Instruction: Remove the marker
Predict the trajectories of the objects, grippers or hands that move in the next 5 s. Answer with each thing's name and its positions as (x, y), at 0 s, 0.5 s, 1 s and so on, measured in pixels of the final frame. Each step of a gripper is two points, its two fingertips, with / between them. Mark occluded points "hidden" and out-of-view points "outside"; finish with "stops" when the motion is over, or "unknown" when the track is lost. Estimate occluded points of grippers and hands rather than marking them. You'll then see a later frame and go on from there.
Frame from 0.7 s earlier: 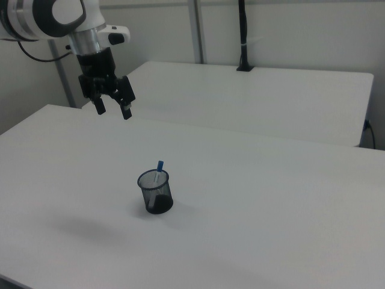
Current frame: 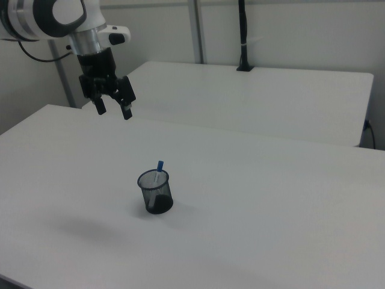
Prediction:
white marker with blue cap: (155, 185) (155, 185) (155, 185) (155, 185) (155, 185) (156, 180) (158, 173) (134, 154) (100, 130) (81, 166) (89, 190)
gripper: (129, 118)/(105, 113) (129, 118)/(106, 114) (144, 127)/(121, 123) (162, 152)/(143, 147) (169, 164)/(156, 161) (166, 168)/(161, 167) (166, 161)/(162, 160) (159, 113)/(154, 112) (108, 111)/(103, 110) (90, 149)/(85, 148) (102, 146)/(87, 144)

